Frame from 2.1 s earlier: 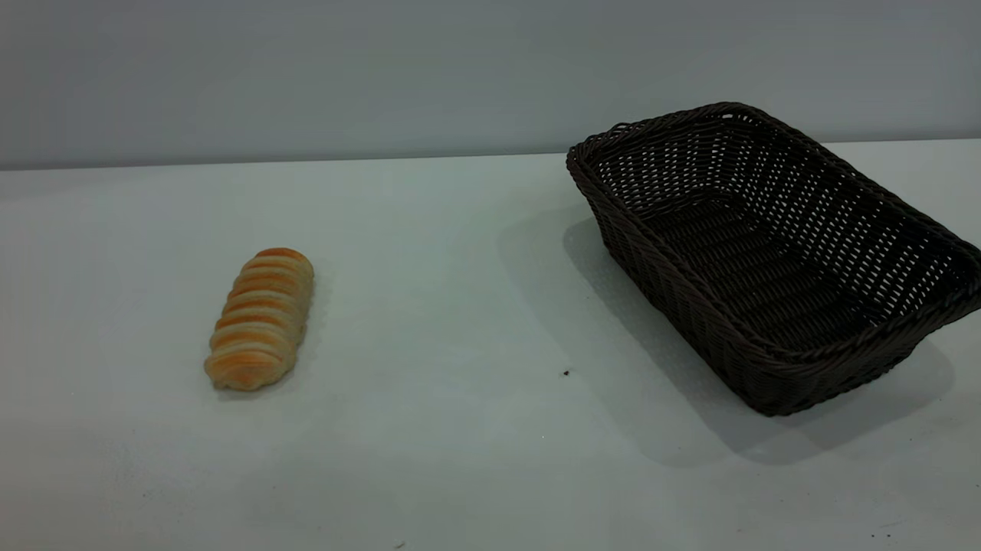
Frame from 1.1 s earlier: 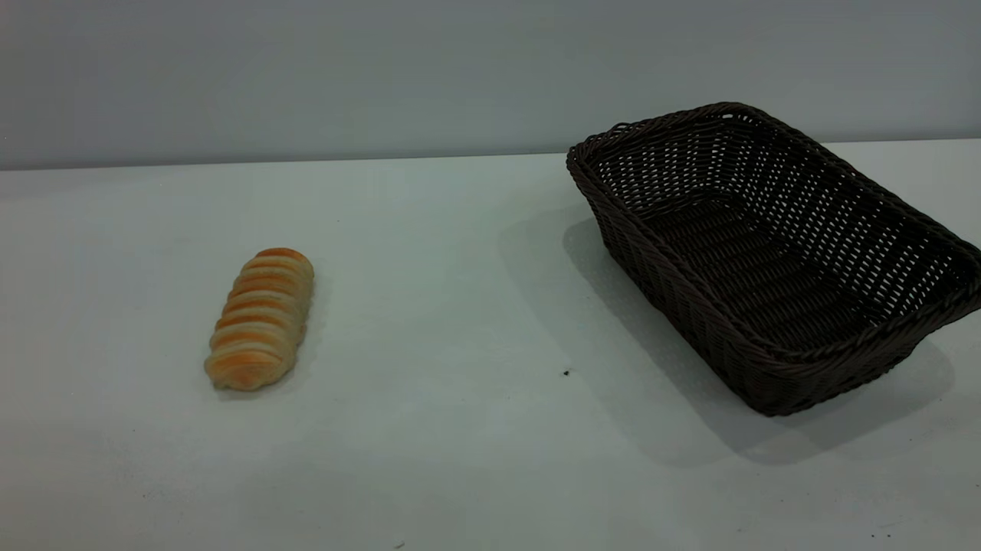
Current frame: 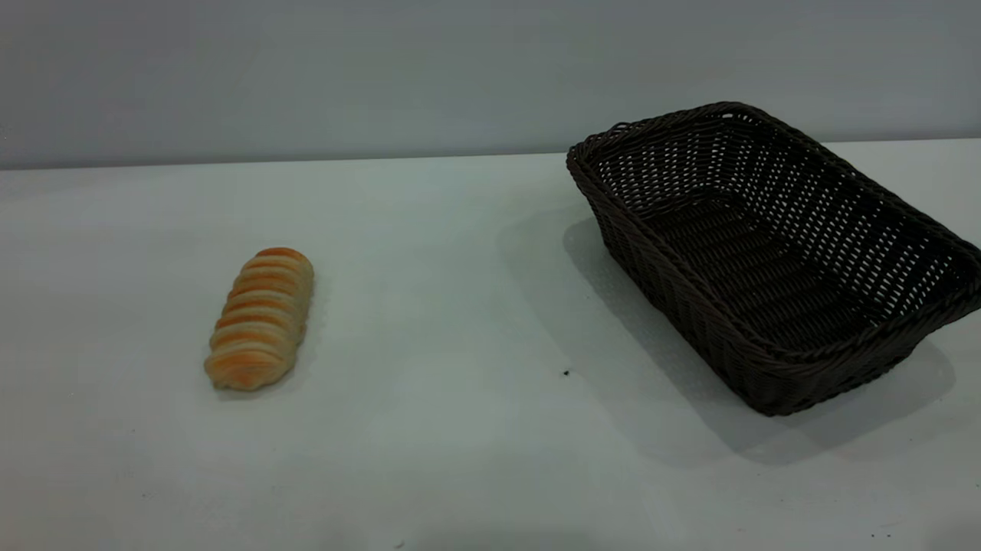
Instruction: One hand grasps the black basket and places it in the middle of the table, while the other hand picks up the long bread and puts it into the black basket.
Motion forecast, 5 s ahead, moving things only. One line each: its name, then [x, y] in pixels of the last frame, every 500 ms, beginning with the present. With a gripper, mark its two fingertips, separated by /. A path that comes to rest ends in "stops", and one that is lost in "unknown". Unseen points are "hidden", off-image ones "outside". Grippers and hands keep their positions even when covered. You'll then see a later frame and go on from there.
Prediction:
black wicker basket: [774, 257] [774, 257] [774, 257] [754, 256] [679, 245] [593, 240] [567, 274] stops
robot's left gripper: outside outside outside outside outside outside outside [23, 195]/[101, 194] [156, 293]/[219, 294] [216, 325]/[266, 325] [253, 334]/[260, 334]
robot's right gripper: outside [889, 260]/[978, 311] [843, 335]/[911, 396] [858, 366]/[875, 383] [802, 297]/[813, 304] [714, 259]/[723, 262] [703, 275]/[716, 277] [737, 101]/[800, 103] outside outside outside

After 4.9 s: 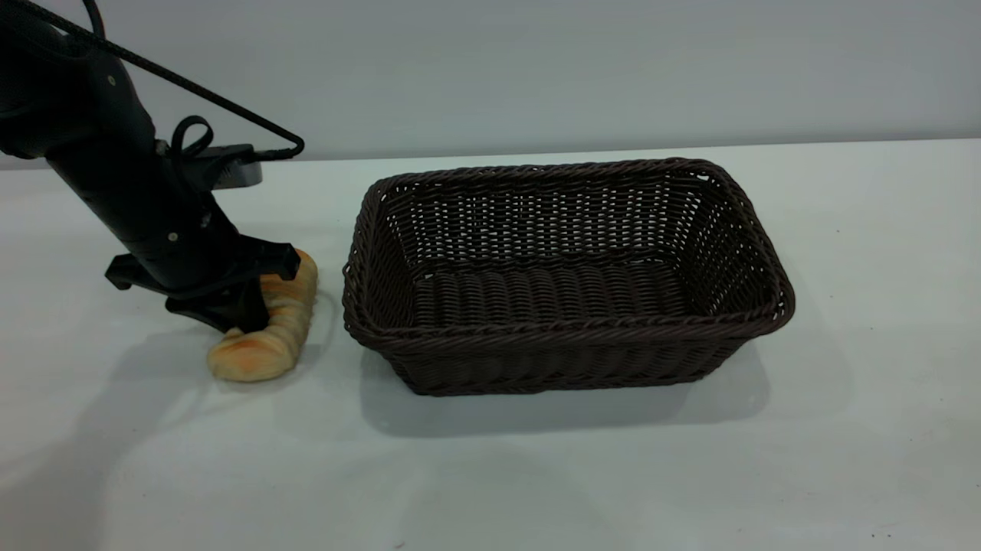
long ridged bread: [265, 317] [250, 205] [372, 87] [463, 221] [513, 295] stops
robot's left gripper: [251, 334]/[261, 334] [237, 224]/[243, 224] [359, 102]/[365, 102] [508, 275]/[518, 281] [487, 157]/[548, 197] outside outside outside outside outside outside

